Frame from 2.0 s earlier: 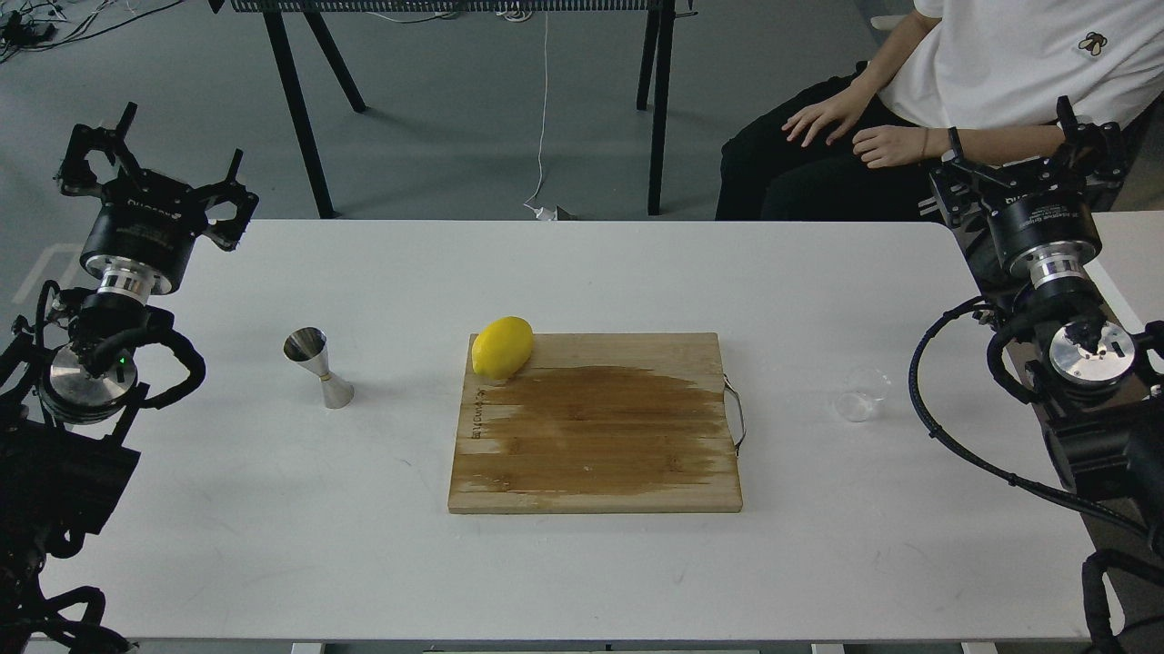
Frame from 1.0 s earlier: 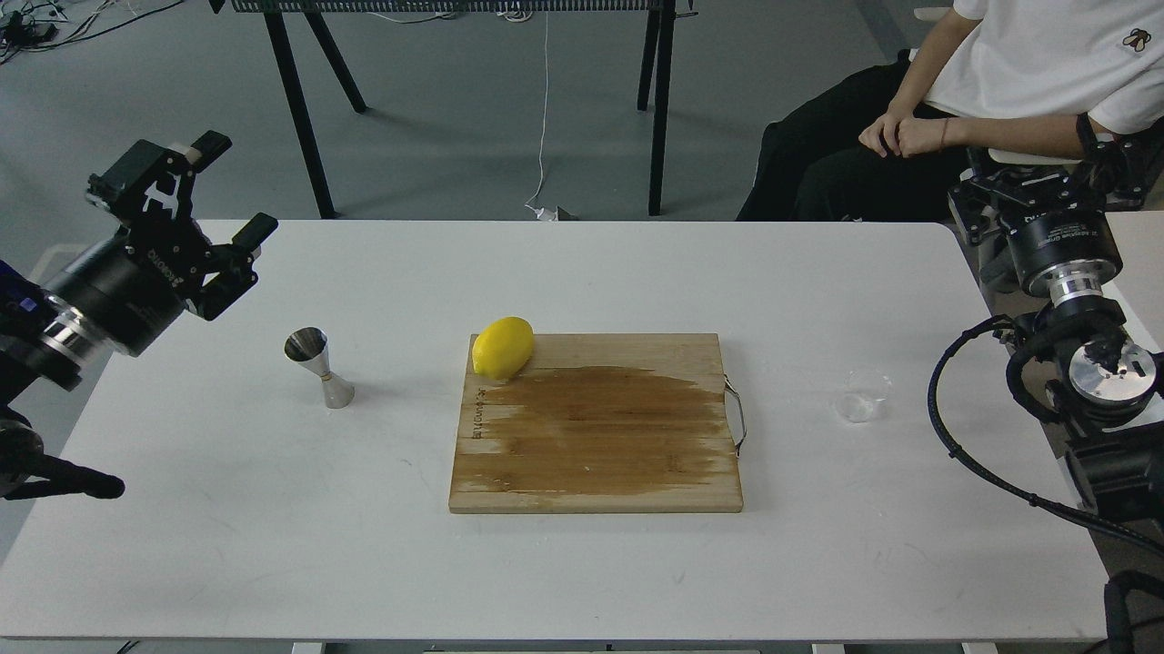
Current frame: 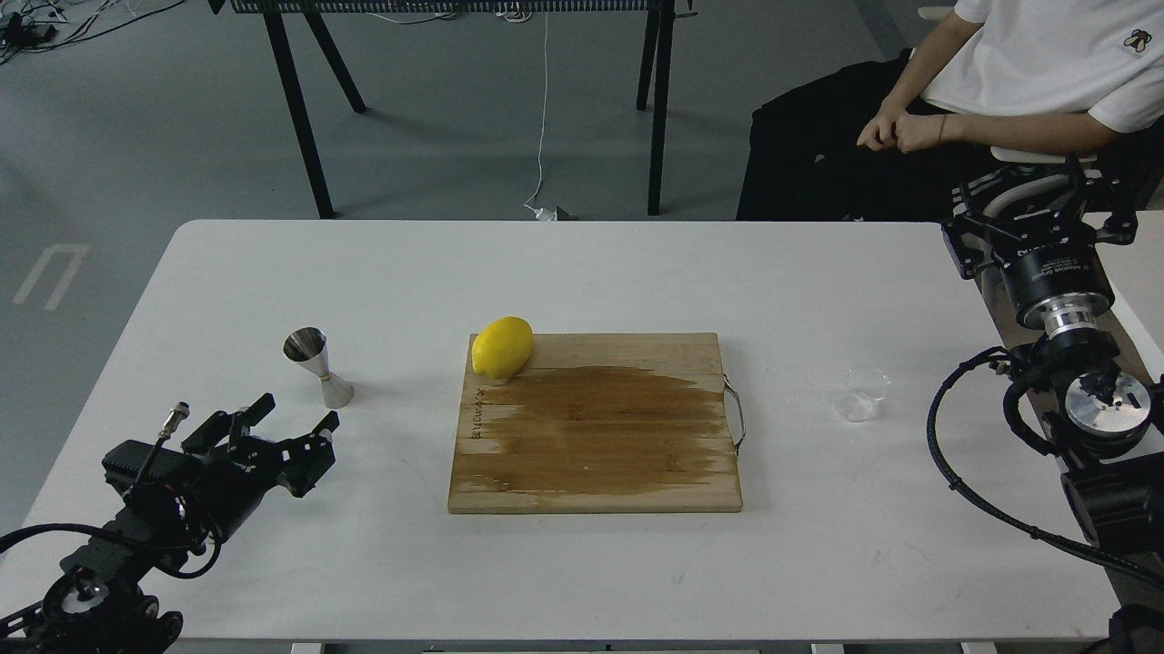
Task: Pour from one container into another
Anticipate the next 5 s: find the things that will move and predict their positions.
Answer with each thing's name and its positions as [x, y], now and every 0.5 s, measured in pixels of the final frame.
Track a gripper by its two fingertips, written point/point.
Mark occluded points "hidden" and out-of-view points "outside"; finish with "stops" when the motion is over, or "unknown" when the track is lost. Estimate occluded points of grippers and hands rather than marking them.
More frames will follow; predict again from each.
steel jigger: [318, 367] [318, 367] [313, 365] [339, 322] [427, 217] [516, 292] [600, 364] [595, 369] stops
robot's left gripper: [335, 418]/[276, 400] [355, 382]/[302, 368] [337, 369]/[320, 365] [343, 325]/[329, 322] [473, 212]/[459, 205] [629, 325]/[617, 316] [618, 371]/[604, 362] [623, 383]/[591, 361] [626, 393]/[579, 363] [575, 400]/[528, 362] [463, 189]/[448, 226]
robot's right gripper: [1071, 155]/[971, 181] [1072, 158]/[973, 183] [1077, 162]/[978, 188] [1088, 163]/[988, 189] [1117, 178]/[1014, 204] [1127, 182]/[1023, 207] [1126, 186]/[1023, 211] [1128, 186]/[1025, 211] [1128, 186]/[1025, 211] [1141, 194]/[1037, 220] outside/[1103, 236]

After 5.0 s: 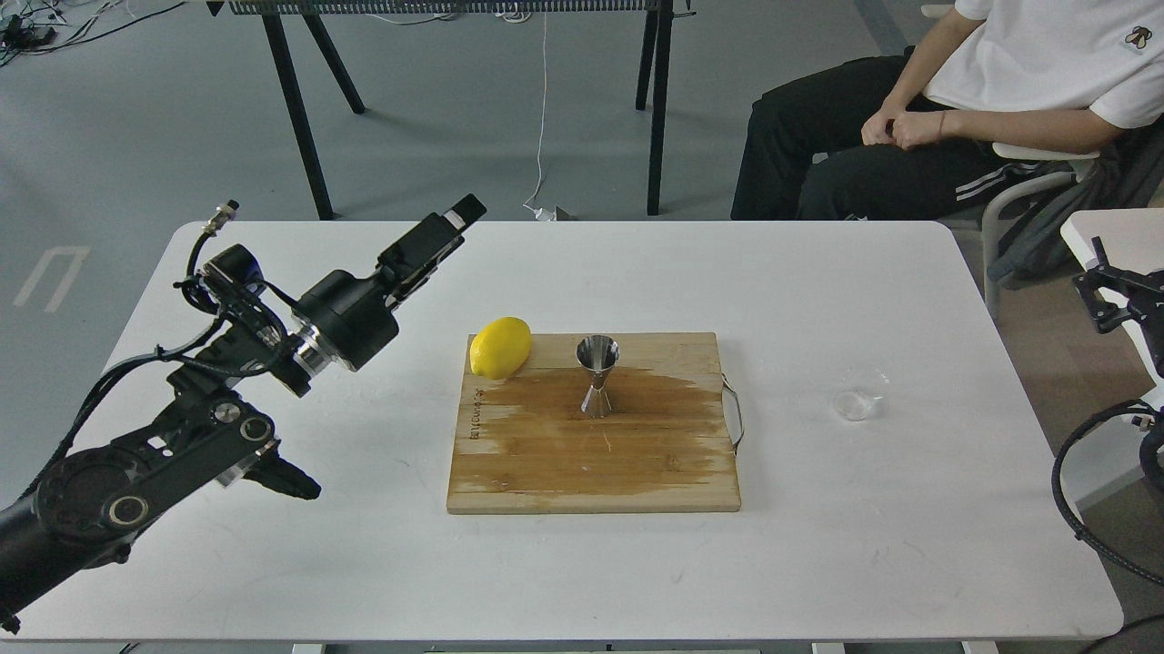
small clear glass cup: [862, 396] [862, 396] [862, 396] [862, 396] [862, 396] [859, 391] [833, 343] [791, 284] [675, 277] [635, 304] [613, 314]
robot's left gripper: [470, 198]/[452, 231] [271, 114]/[342, 174] [230, 112]/[315, 161] [227, 96]/[313, 147] [210, 70]/[299, 124] [202, 65]/[292, 120] [199, 61]/[290, 116] [196, 60]/[286, 116] [180, 60]/[272, 116] stops
robot's right gripper: outside/[1105, 236] [1101, 260]/[999, 295] [1007, 394]/[919, 405] [925, 401]/[851, 412] [889, 392]/[828, 399] [879, 387]/[841, 391] [852, 382]/[830, 385] [789, 271]/[769, 281] [671, 254]/[659, 272] [634, 281]/[628, 300] [617, 288]/[616, 307]

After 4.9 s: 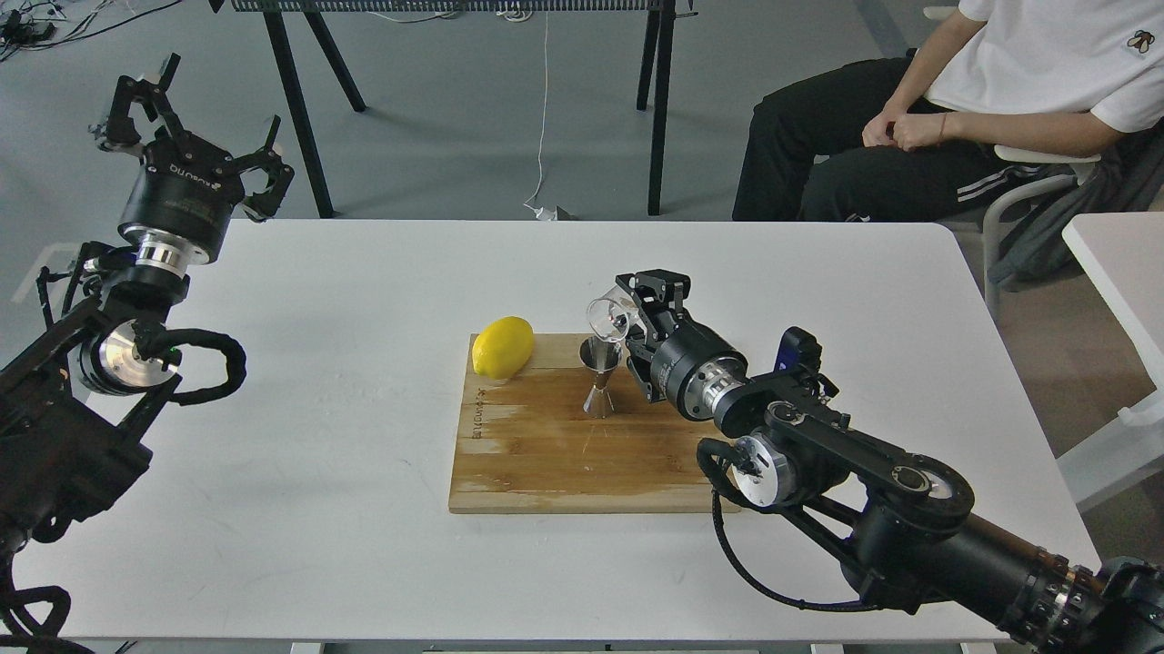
small clear glass cup: [613, 314] [613, 313] [612, 314] [612, 317] [609, 313] [603, 309] [598, 311] [609, 302] [680, 275] [785, 320] [813, 356]
robot's right gripper: [620, 285]/[618, 305] [618, 284]/[618, 303] [612, 288]/[615, 306] [621, 285]/[625, 302] [614, 287]/[620, 303] [609, 267]/[615, 283] [592, 282]/[601, 295] [589, 296]/[601, 304] [678, 231]/[677, 252] [805, 306]/[787, 323] [847, 360]/[825, 369]

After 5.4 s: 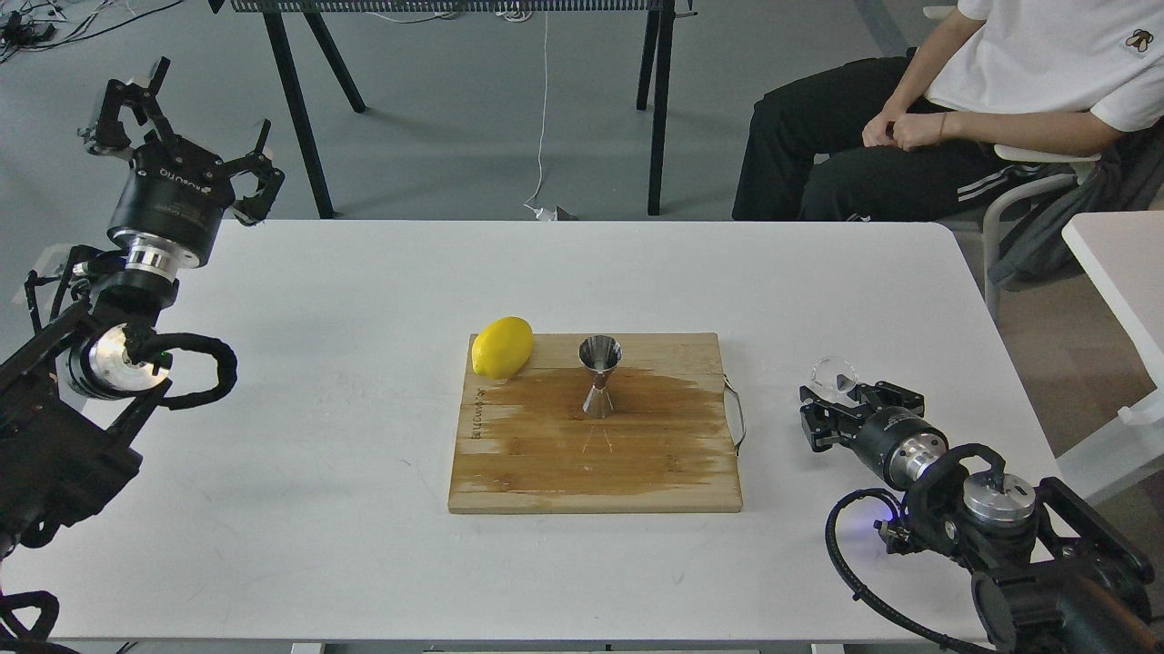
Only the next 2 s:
robot's right gripper: [836, 378]/[809, 386] [849, 379]/[812, 389] [881, 384]/[818, 402] [866, 317]/[801, 352] [1015, 105]/[921, 144]

